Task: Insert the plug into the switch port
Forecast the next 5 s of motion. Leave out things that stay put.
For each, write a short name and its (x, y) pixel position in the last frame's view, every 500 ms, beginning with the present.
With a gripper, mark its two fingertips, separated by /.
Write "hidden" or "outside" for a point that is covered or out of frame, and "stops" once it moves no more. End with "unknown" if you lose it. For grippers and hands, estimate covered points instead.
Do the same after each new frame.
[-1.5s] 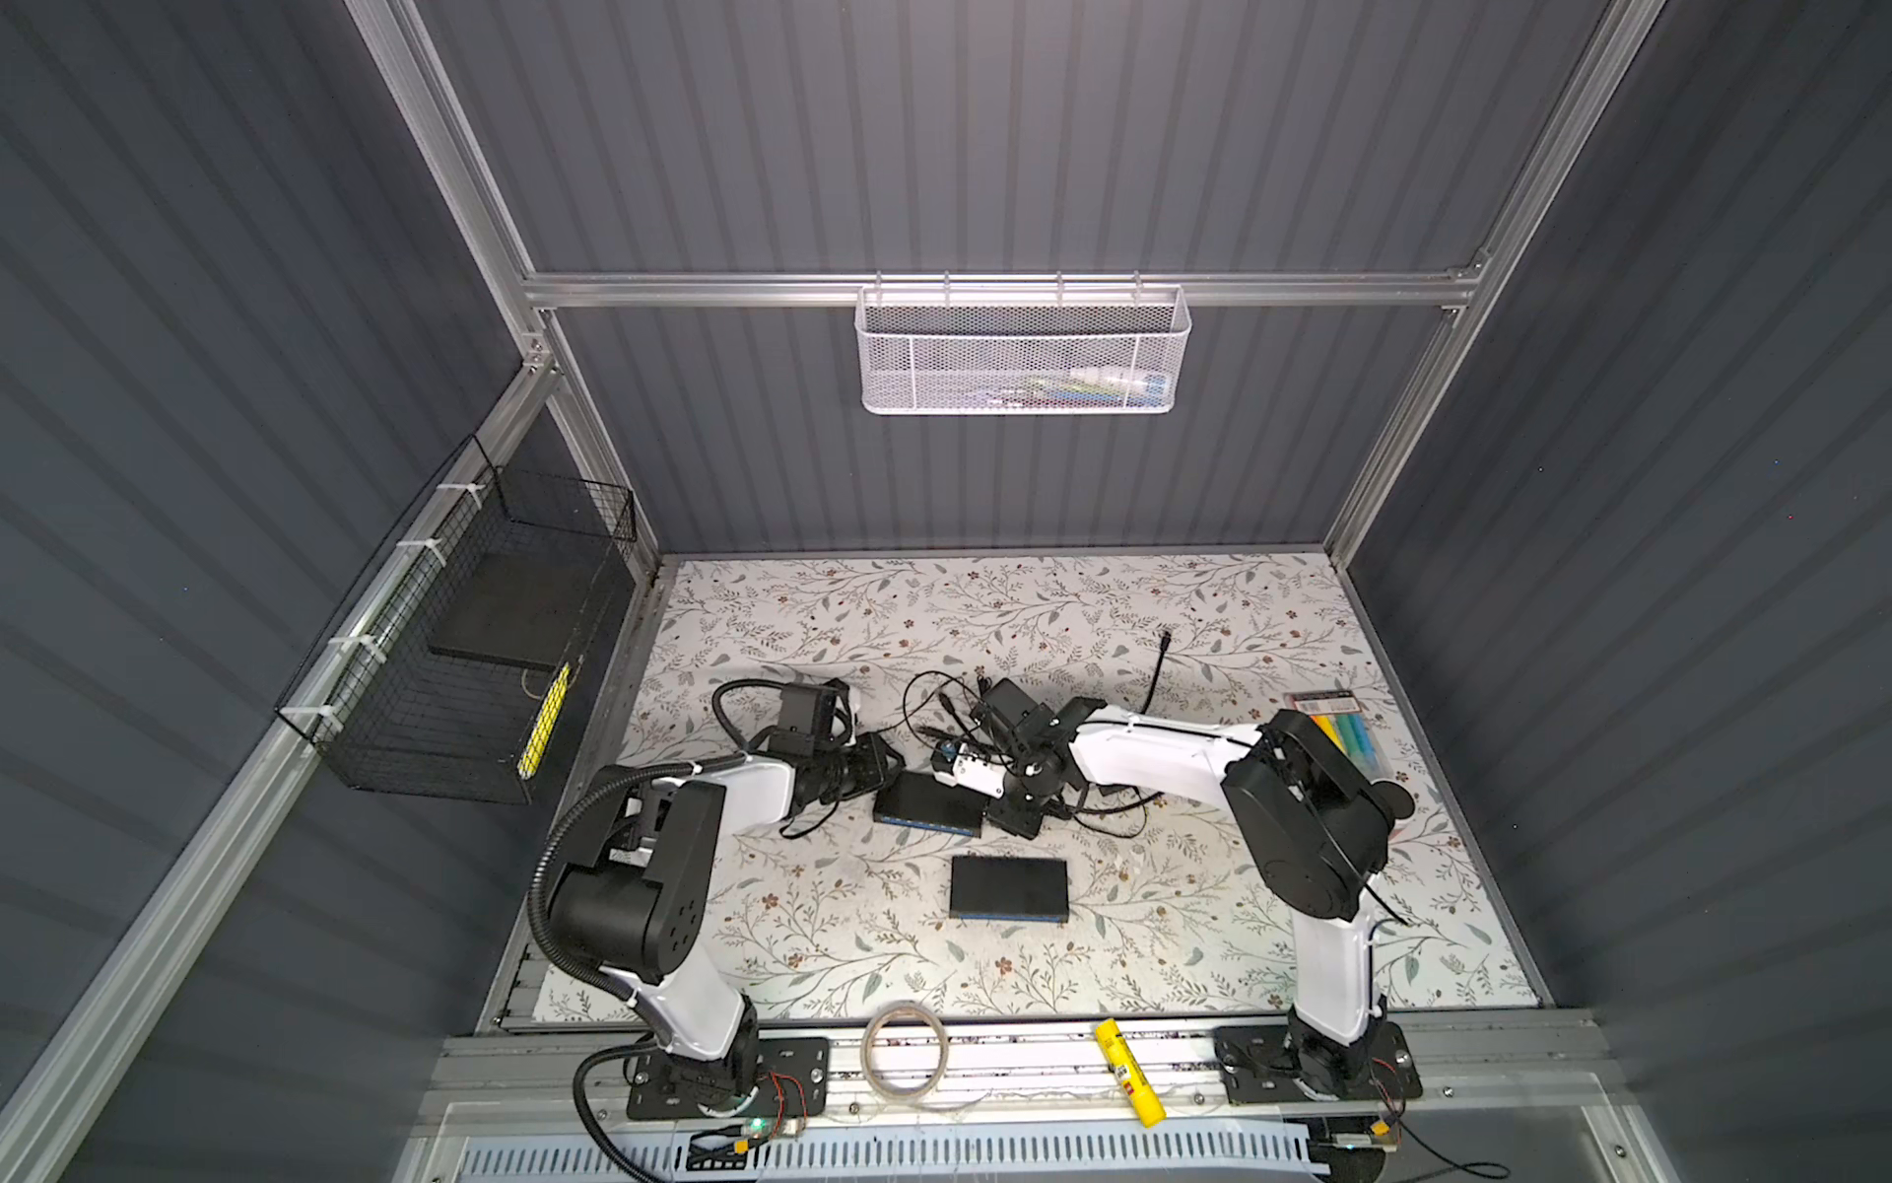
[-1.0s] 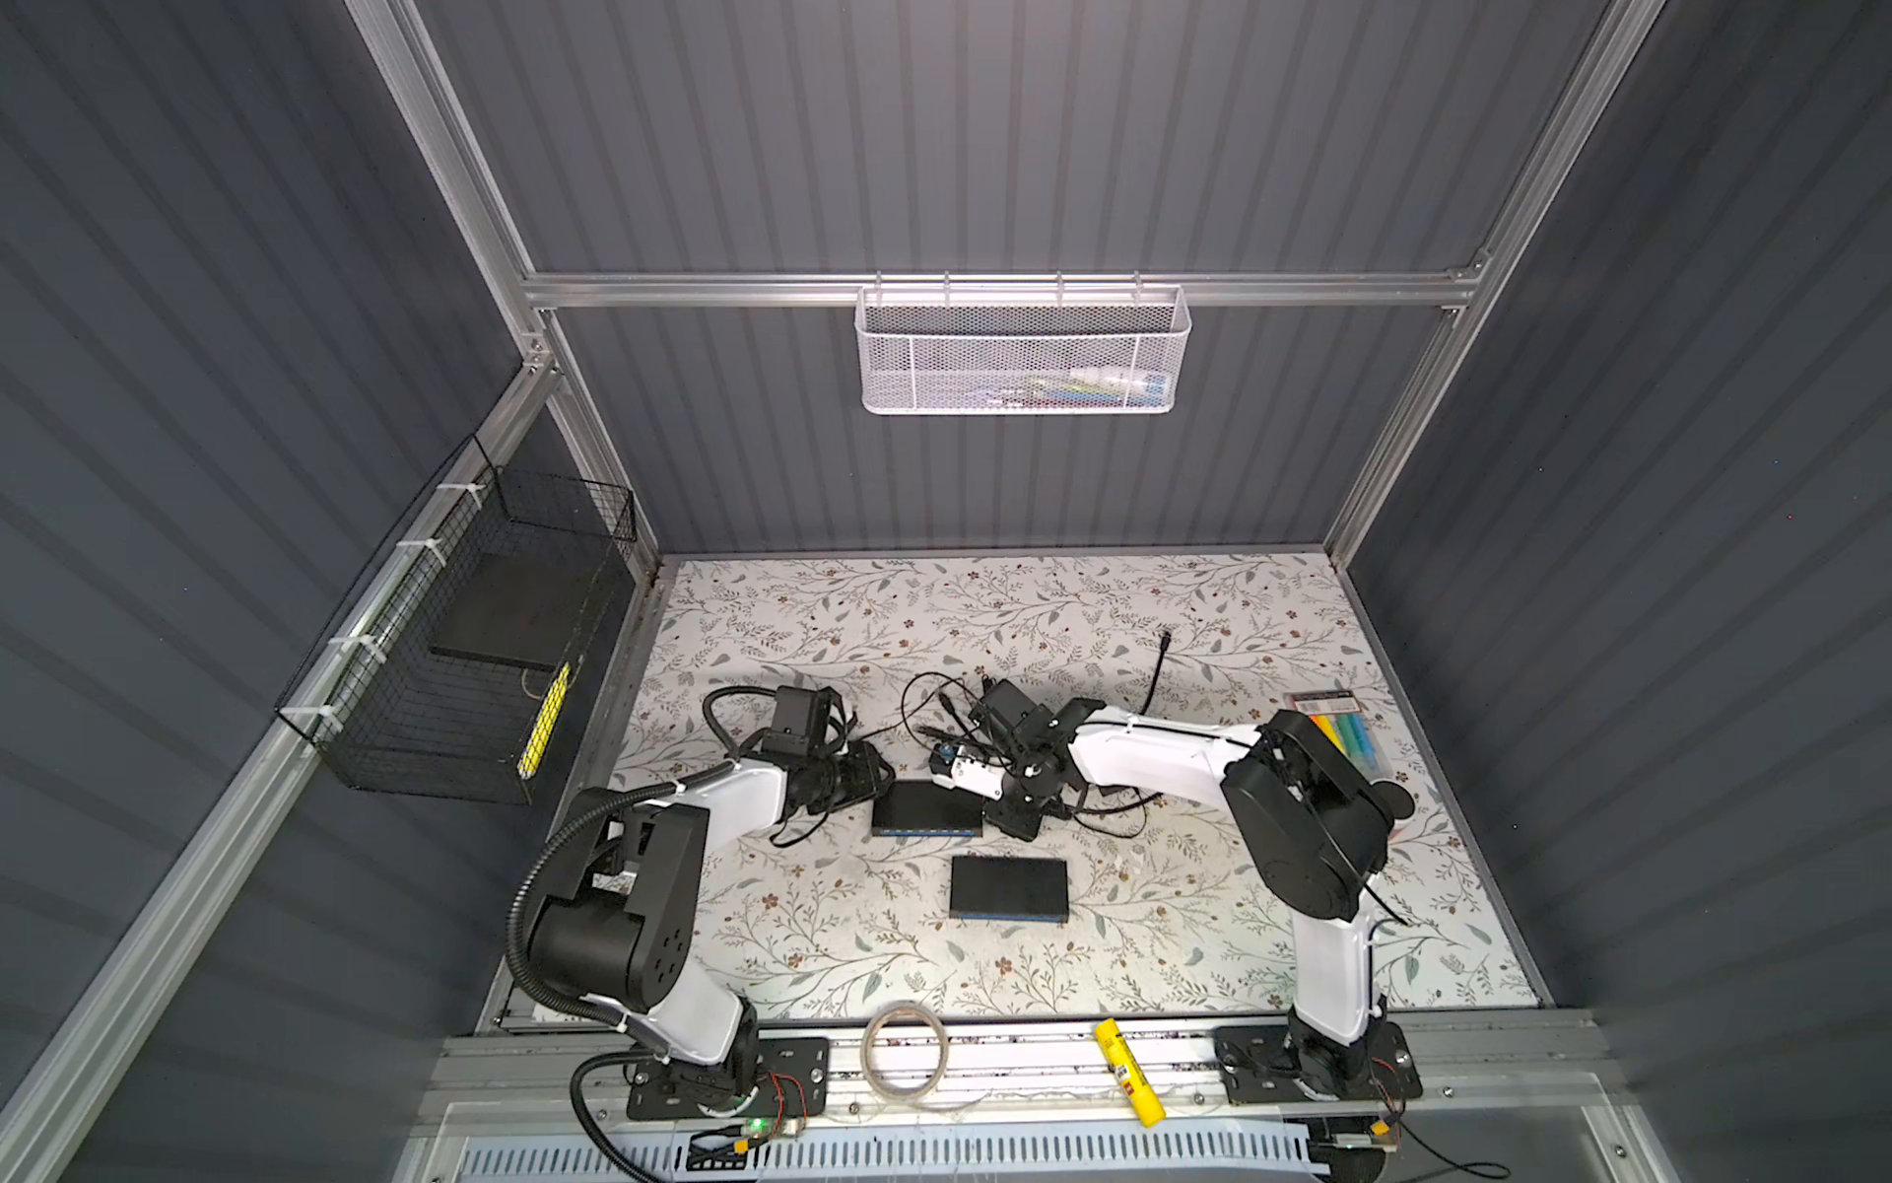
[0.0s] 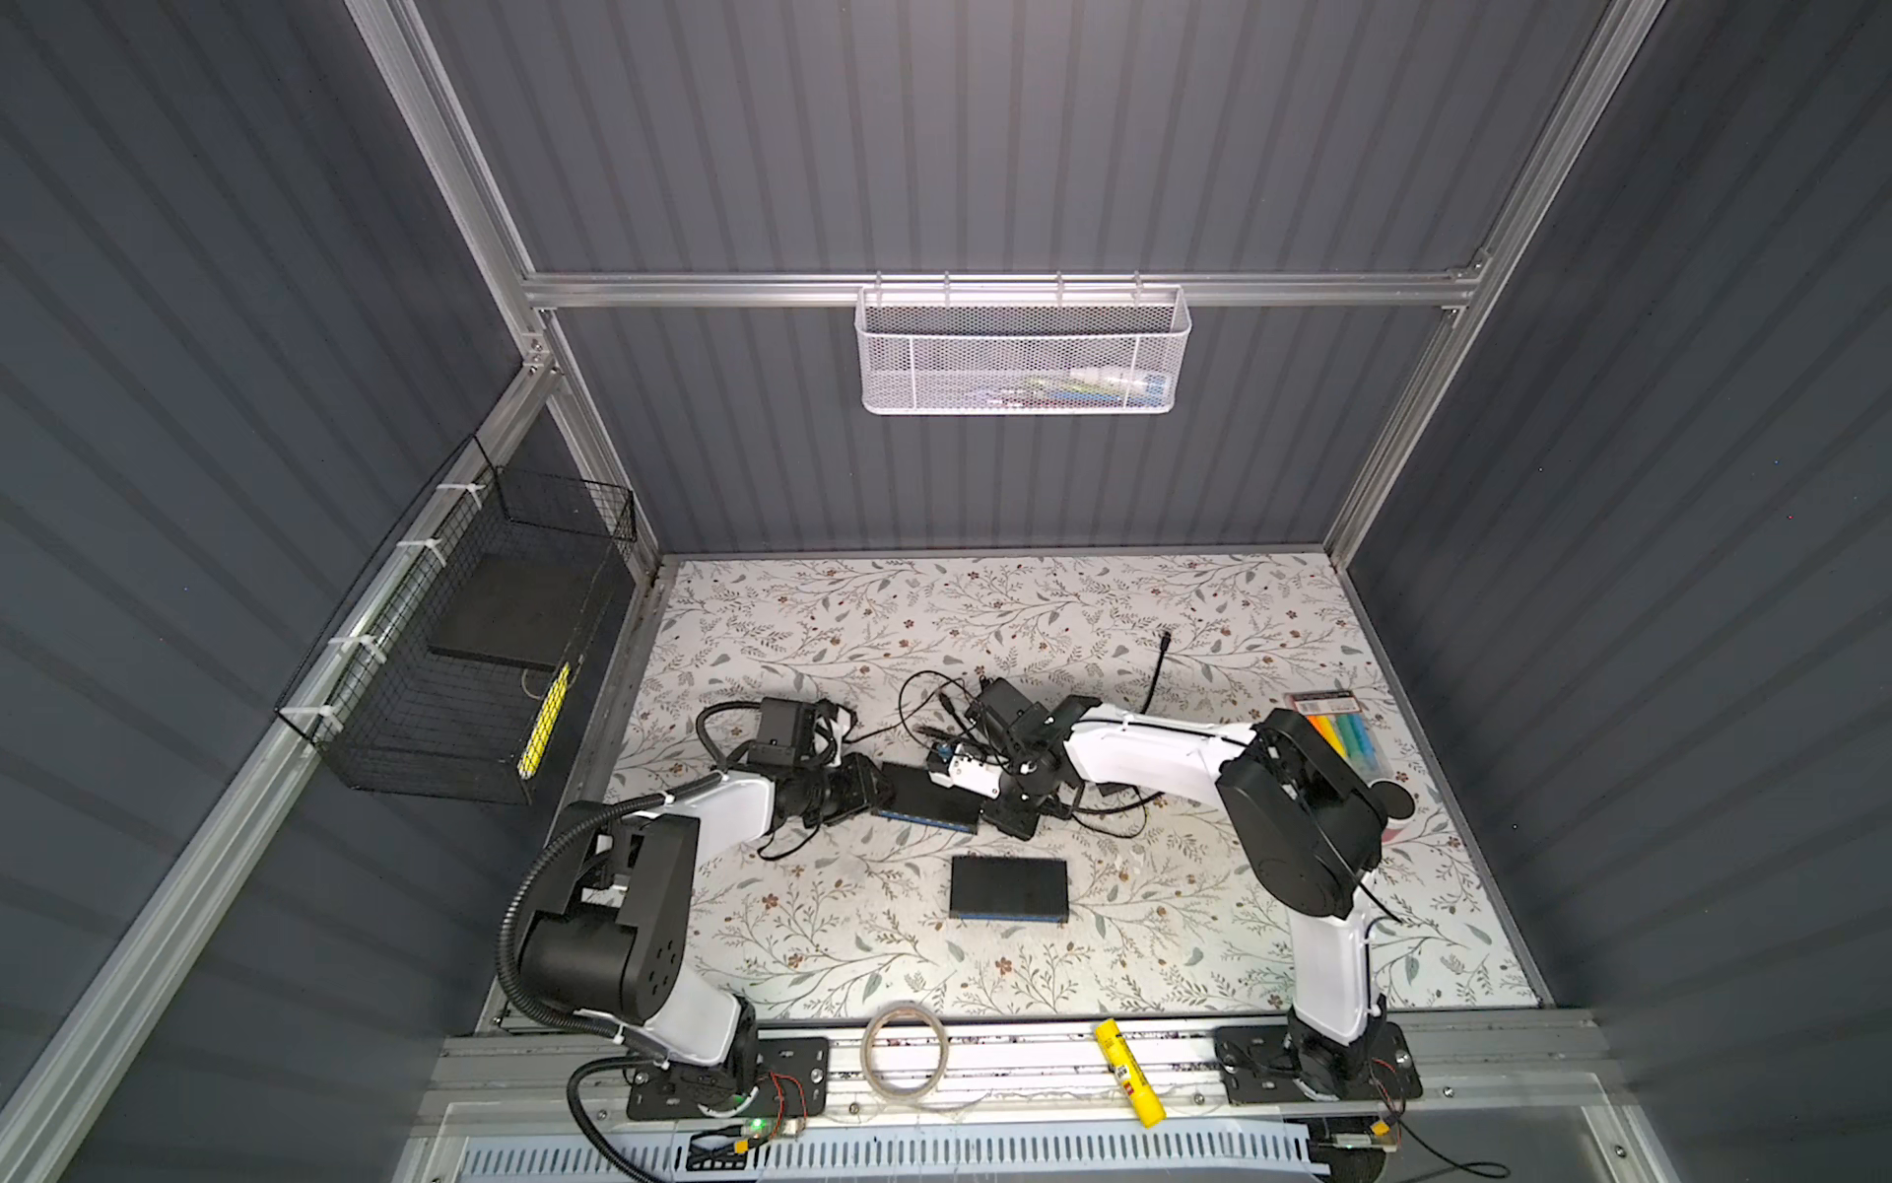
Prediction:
robot's left gripper: (874, 797)/(894, 789) (881, 785)/(898, 777) (887, 774)/(904, 767) (887, 770)/(903, 762) (885, 765)/(901, 757) (885, 762)/(901, 754) (881, 759)/(897, 751) (881, 759)/(897, 751) (879, 758)/(895, 750) (880, 765)/(897, 756) (885, 772)/(903, 763)
robot's right gripper: (993, 822)/(994, 819) (992, 822)/(993, 819) (992, 820)/(993, 817) (989, 817)/(991, 815) (984, 814)/(986, 812) (982, 812)/(984, 809) (978, 808)/(980, 805) (977, 809)/(979, 806) (975, 806)/(977, 804) (979, 807)/(988, 796) (1010, 782)/(1018, 767)

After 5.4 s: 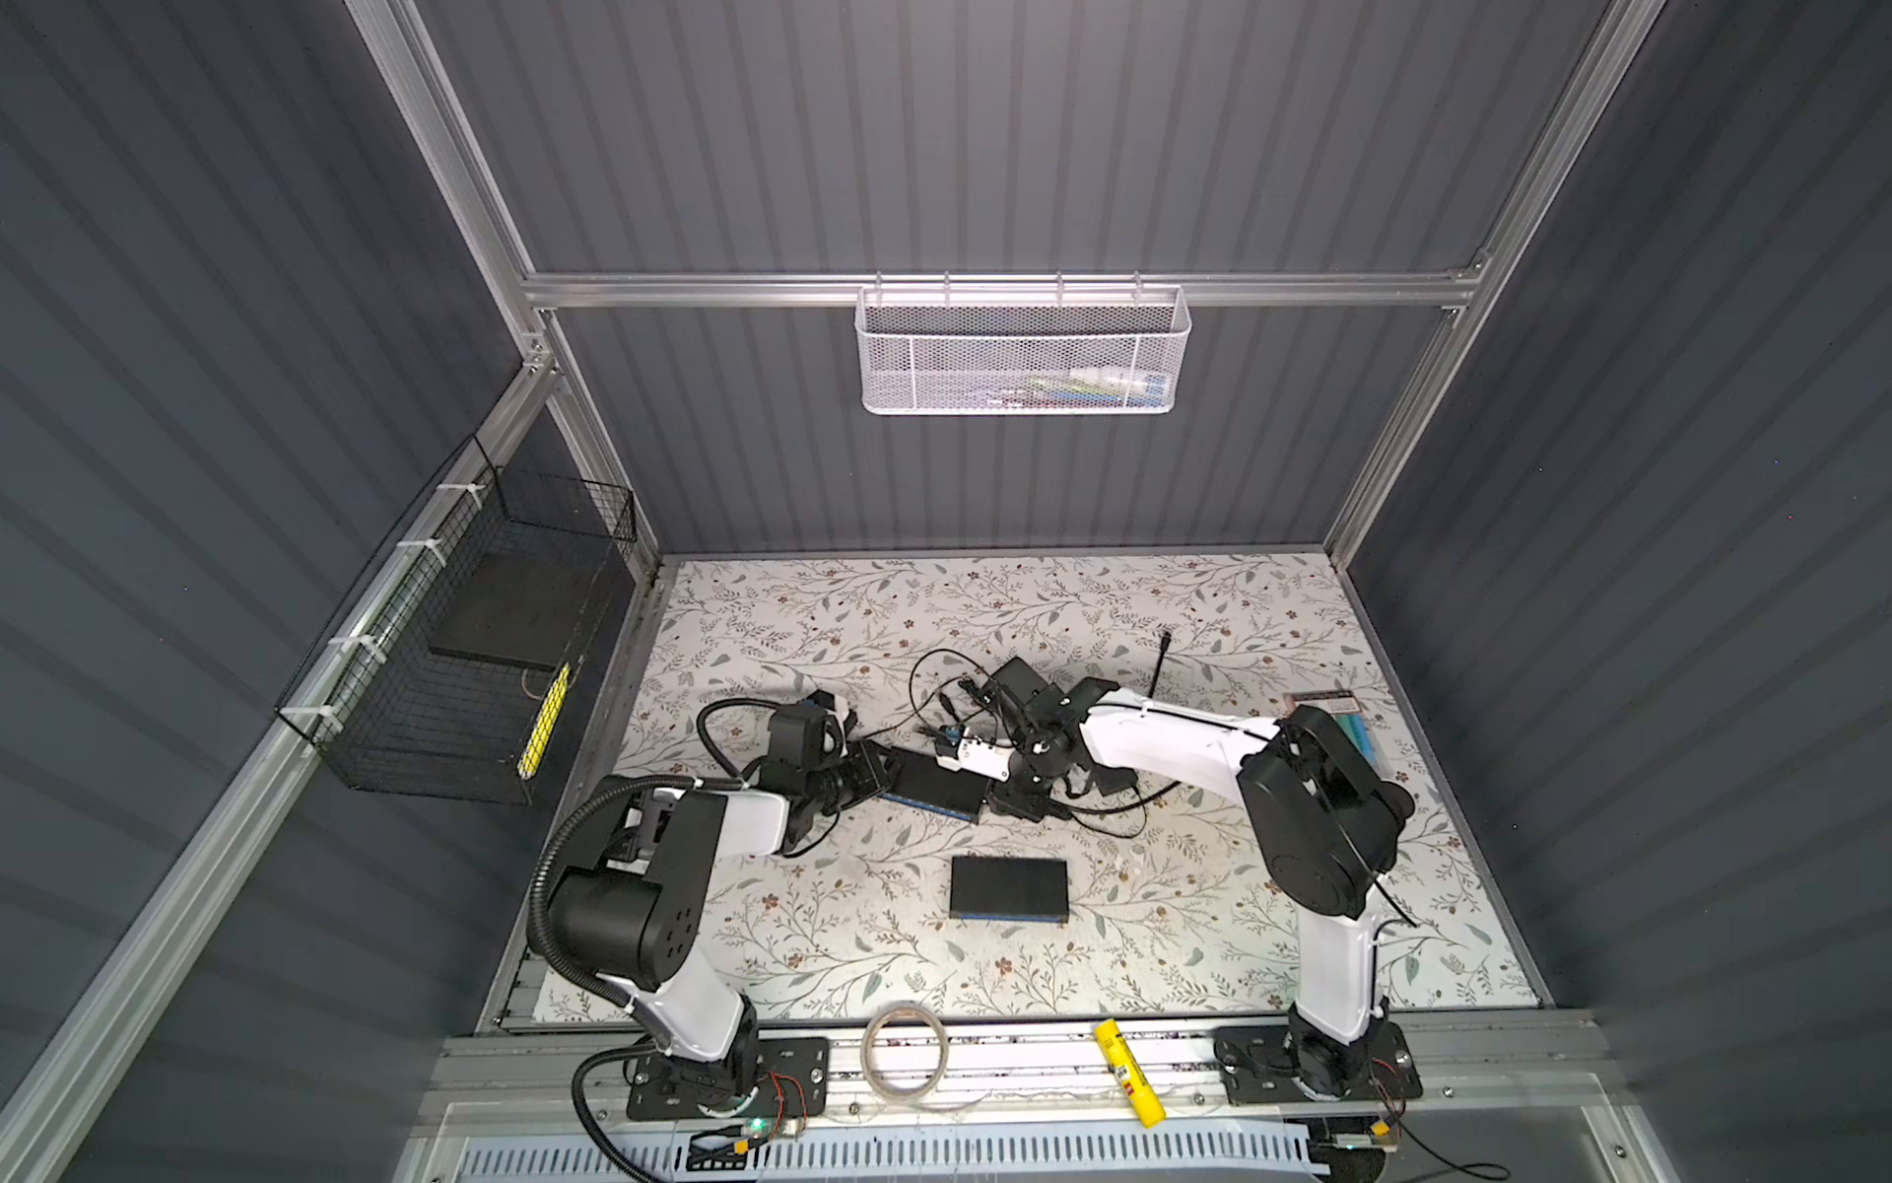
black network switch: (931, 784) (931, 784) (931, 784) (931, 784) (931, 784) (931, 784) (916, 779) (871, 780) (854, 787) stops
robot's left gripper: (885, 774)/(902, 764) (884, 776)/(901, 766) (884, 776)/(901, 767) (884, 776)/(901, 767) (885, 776)/(901, 767) (885, 775)/(902, 766) (875, 775)/(891, 765) (812, 792)/(833, 775) (794, 807)/(826, 783) (785, 731)/(824, 712) (791, 728)/(831, 711)
robot's right gripper: (996, 812)/(1001, 794) (996, 811)/(1001, 793) (1002, 812)/(1004, 805) (1001, 812)/(1001, 811) (1000, 812)/(1001, 811) (997, 812)/(998, 811) (989, 806)/(989, 805) (931, 795)/(931, 793) (928, 782)/(940, 762) (976, 678)/(993, 663) (977, 698)/(990, 686)

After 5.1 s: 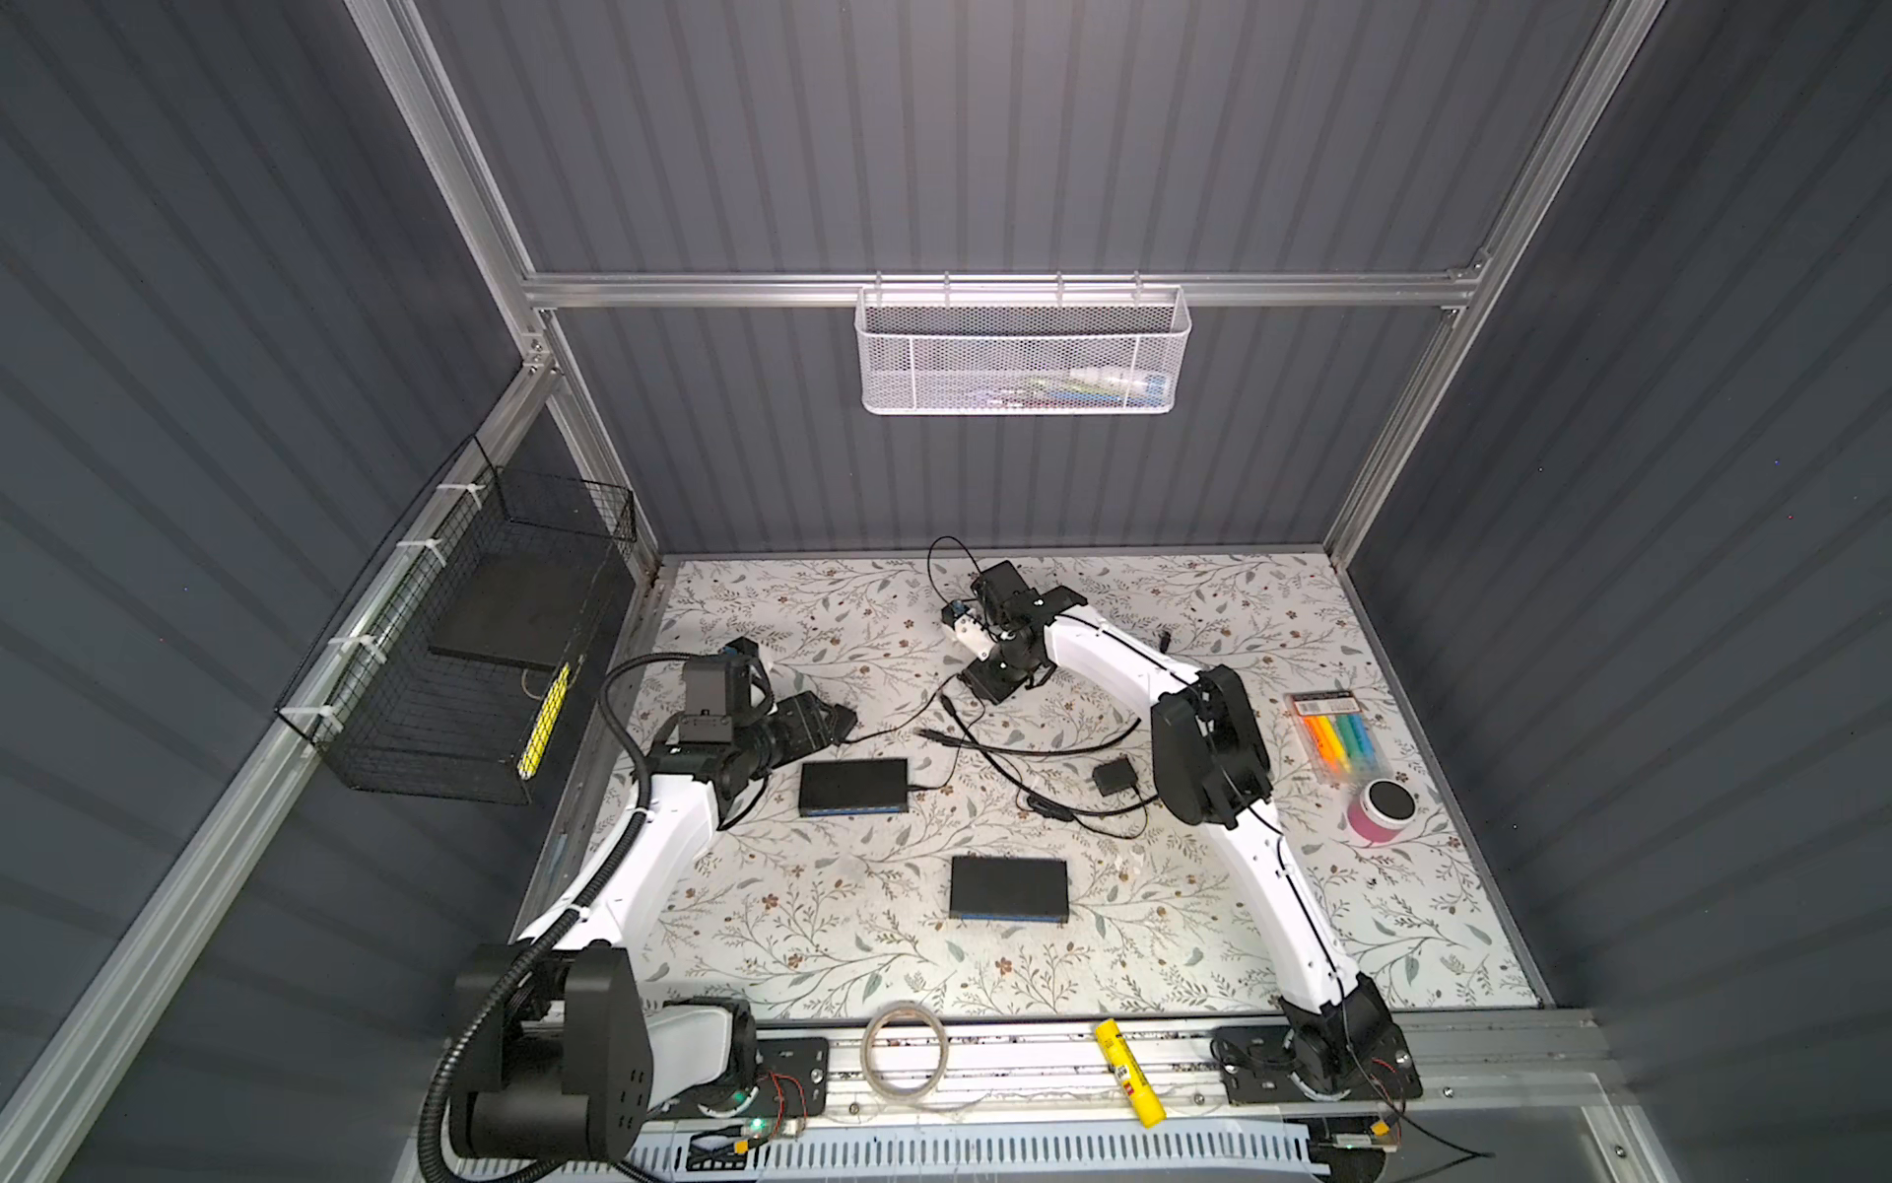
short black patch cable: (1073, 733) (1073, 733) (1073, 733) (1073, 733) (1073, 733) (1073, 733) (1073, 733) (1073, 733) (1073, 733) (1086, 746) (1113, 752)
robot's left gripper: (792, 730)/(832, 713) (787, 728)/(824, 711) (771, 737)/(808, 718) (756, 741)/(791, 719) (760, 746)/(795, 722) (765, 741)/(799, 719) stops
robot's right gripper: (975, 696)/(987, 685) (962, 689)/(964, 688) (854, 689)/(856, 687) (841, 711)/(842, 709) (858, 702)/(878, 689) (939, 675)/(958, 664) (935, 716)/(952, 705) (967, 743)/(984, 730) (958, 755)/(971, 742) (960, 748)/(962, 746) (1010, 740)/(1019, 730)

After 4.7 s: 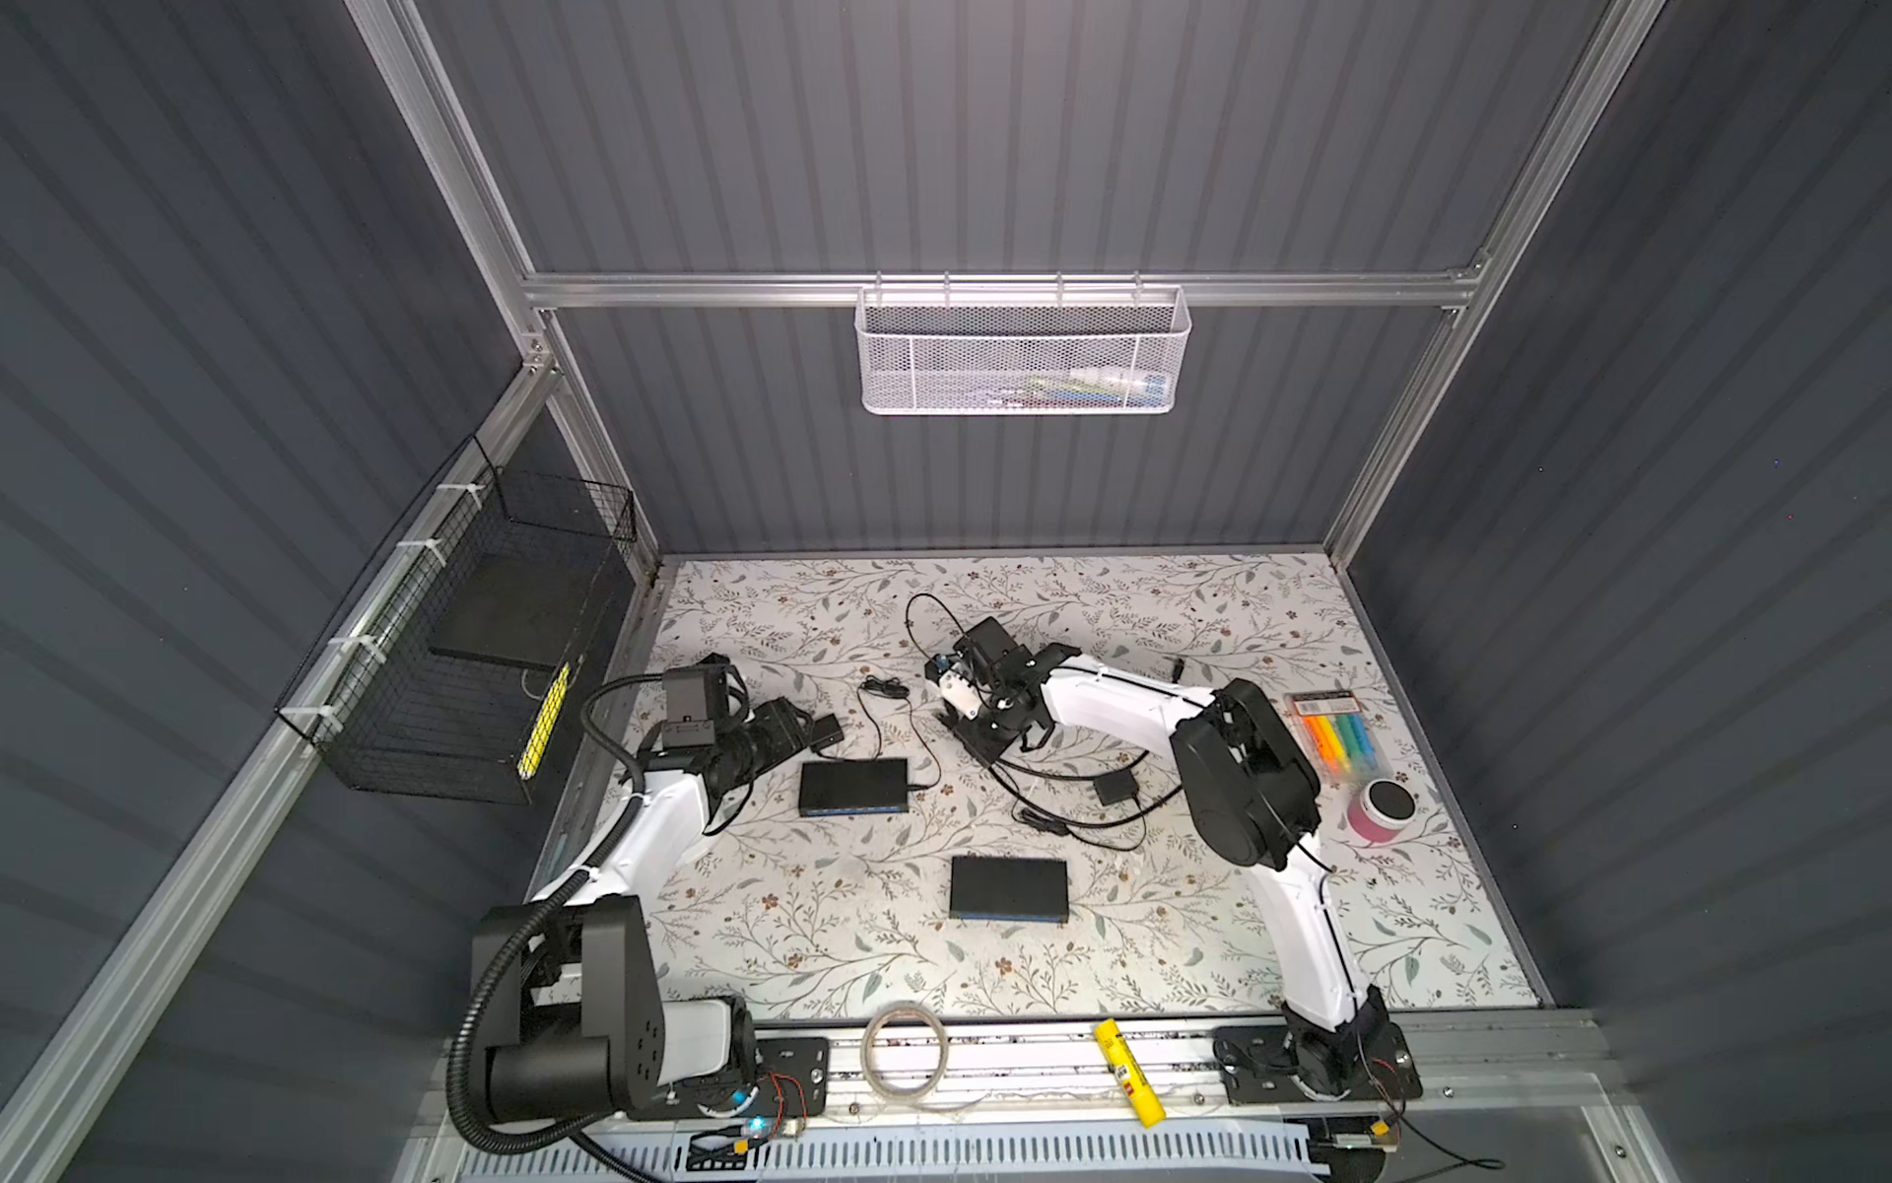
black ethernet cable with plugs: (1088, 801) (1117, 806) (1129, 807) (1129, 807) (1131, 807) (1134, 805) (1126, 806) (1112, 807) stops
short black patch cable: (1094, 754) (1126, 750) (1138, 748) (1138, 748) (1139, 750) (1140, 753) (1128, 764) (1110, 778) stops
robot's left gripper: (777, 741)/(810, 720) (777, 737)/(810, 716) (779, 741)/(811, 721) (780, 746)/(812, 725) (780, 745)/(812, 724) (781, 740)/(812, 720) (881, 711)/(905, 698) (894, 705)/(911, 694) (903, 702)/(913, 695) stops
robot's right gripper: (971, 744)/(972, 743) (1012, 741)/(1024, 728) (999, 715)/(1008, 705) (1008, 726)/(1016, 716) (1014, 725)/(1016, 722) (1016, 715)/(1017, 714) (973, 728)/(974, 726) (952, 743)/(953, 741) (944, 745)/(945, 743) stops

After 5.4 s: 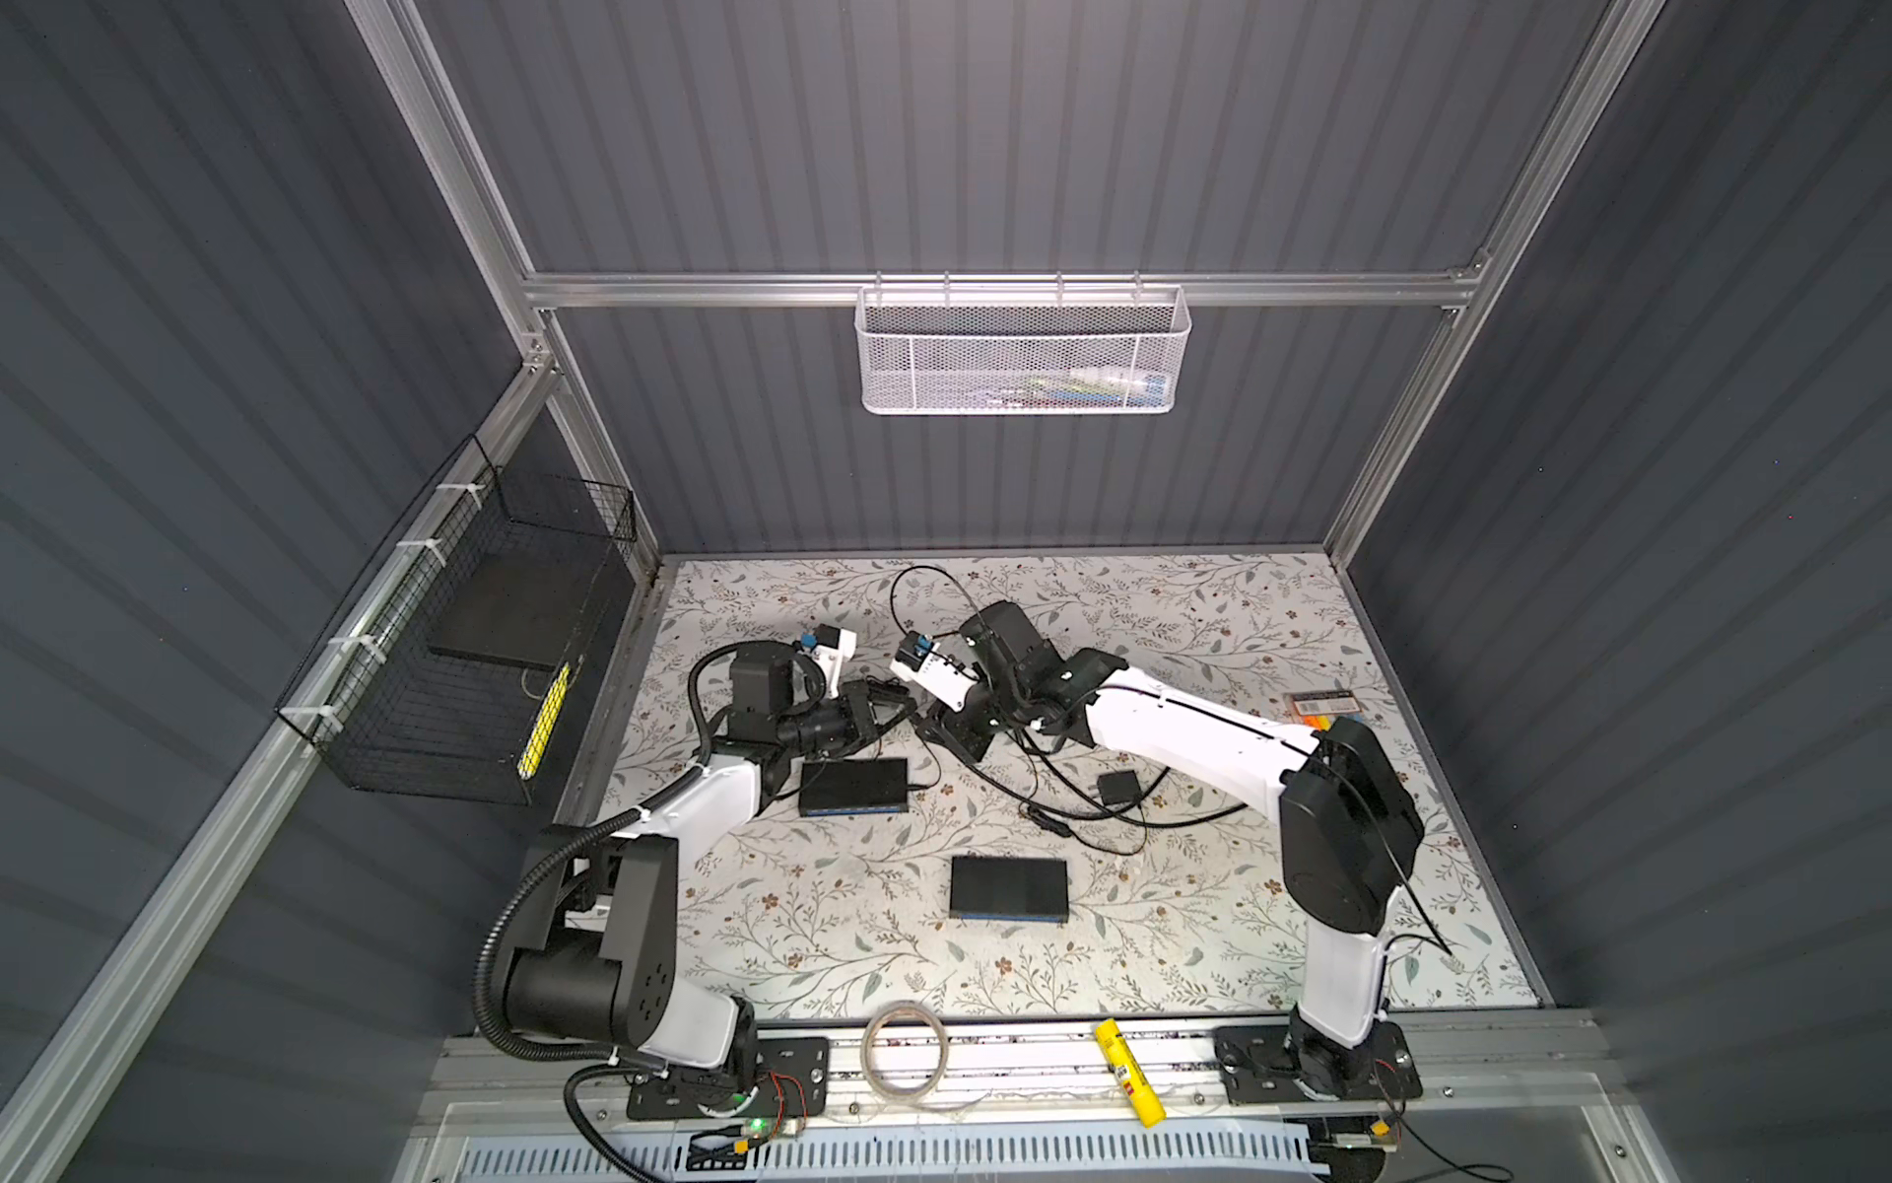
black power adapter with thin cord: (866, 728) (866, 728) (866, 728) (866, 728) (866, 728) (857, 716) (848, 704) (837, 698) stops
robot's left gripper: (911, 706)/(913, 704) (910, 710)/(911, 709) (910, 711)/(912, 709) (910, 711)/(912, 709) (820, 705)/(842, 688) (820, 743)/(842, 728) (833, 754)/(855, 740) stops
robot's right gripper: (918, 735)/(928, 719) (910, 737)/(915, 728) (913, 737)/(920, 726) (914, 732)/(918, 726) (919, 758)/(922, 753) (890, 837)/(892, 832) (905, 810)/(908, 805) (916, 796)/(918, 791) stops

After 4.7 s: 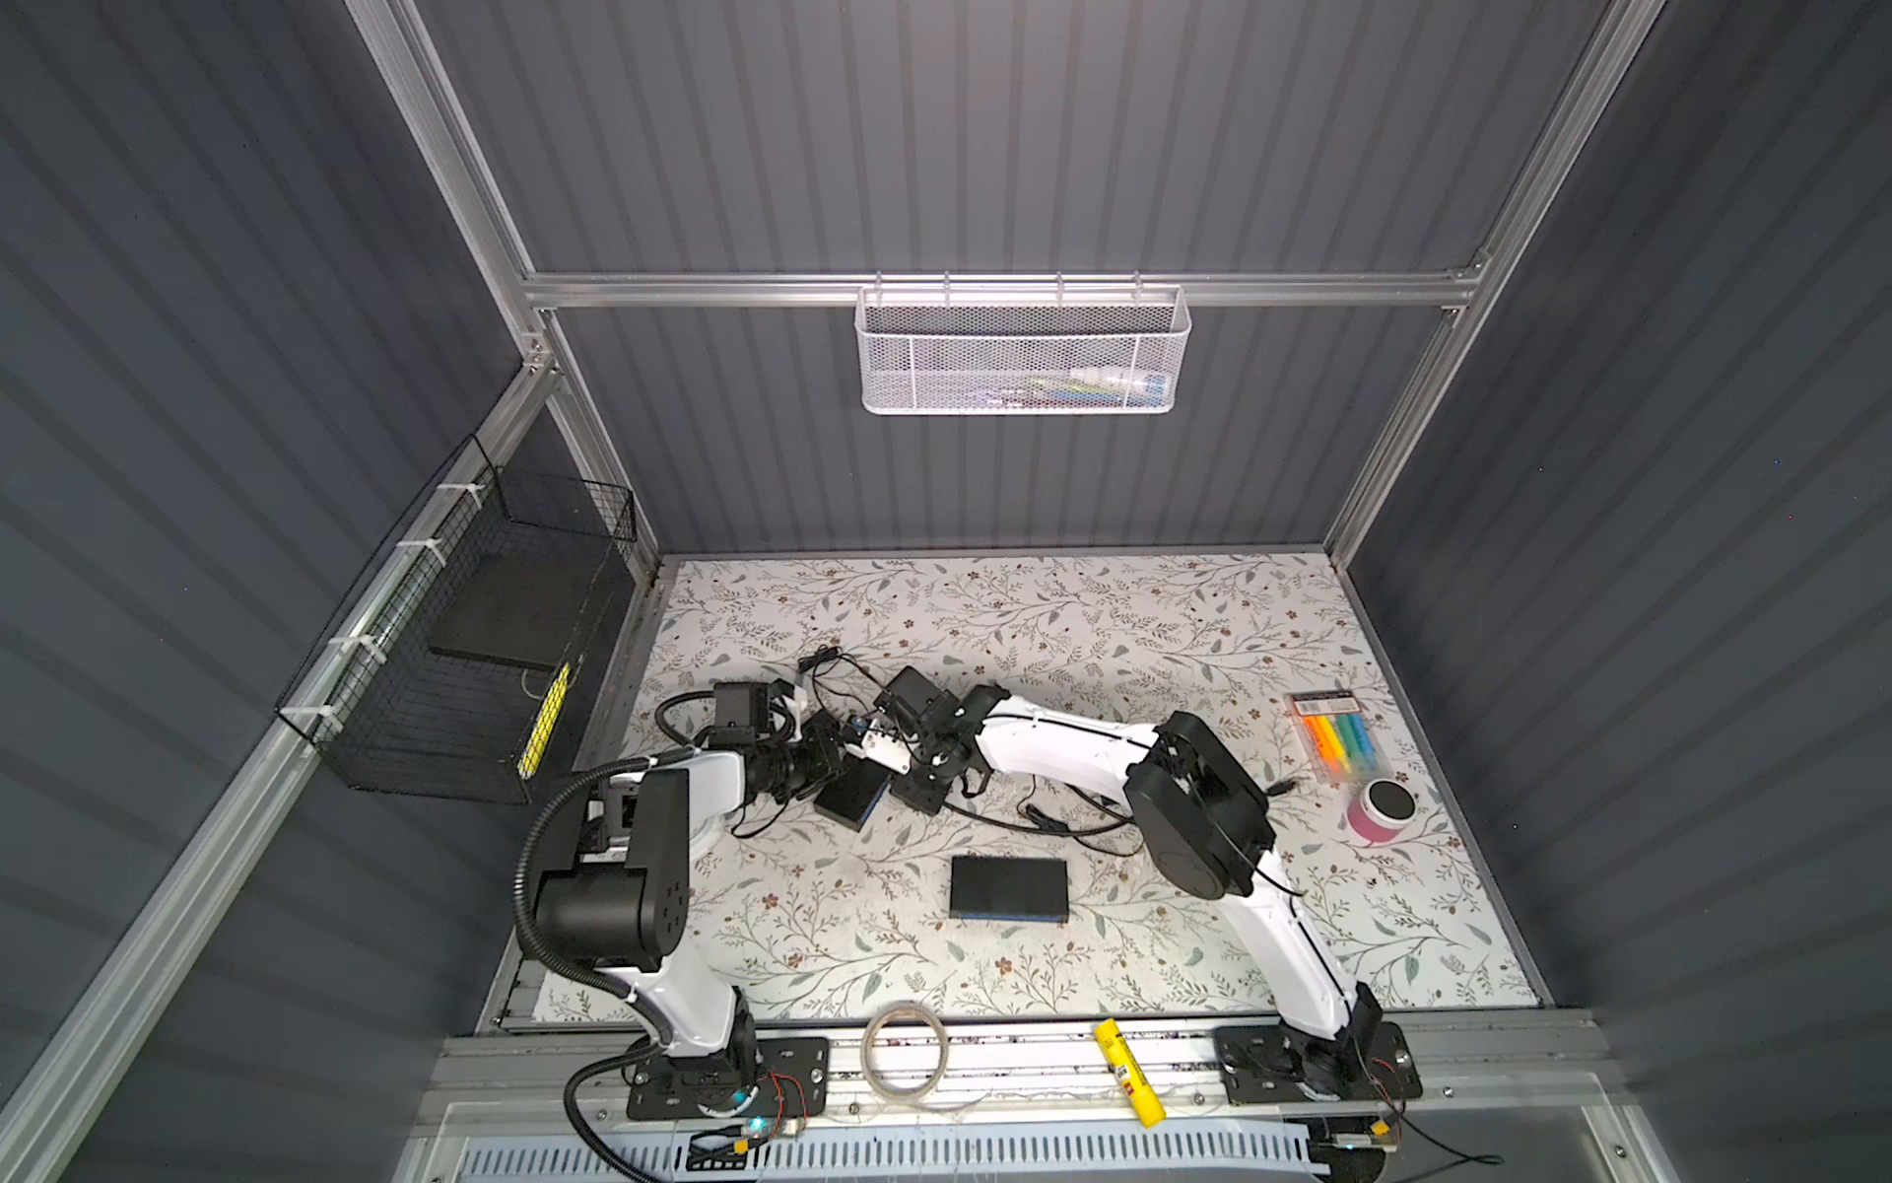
robot's left gripper: (841, 767)/(861, 754) (850, 760)/(869, 749) (856, 754)/(875, 744) (858, 754)/(872, 746) (865, 742)/(873, 738) (867, 735)/(874, 731) (869, 731)/(875, 727) (871, 730)/(877, 727) (872, 729)/(877, 726) (859, 736)/(873, 727) (802, 763)/(829, 743)
robot's right gripper: (904, 793)/(906, 788) (905, 792)/(907, 787) (907, 791)/(910, 786) (907, 789)/(910, 784) (911, 784)/(913, 779) (911, 777)/(913, 772) (911, 773)/(914, 769) (912, 773)/(915, 768) (911, 769)/(913, 764) (904, 772)/(906, 767) (852, 788)/(860, 772)

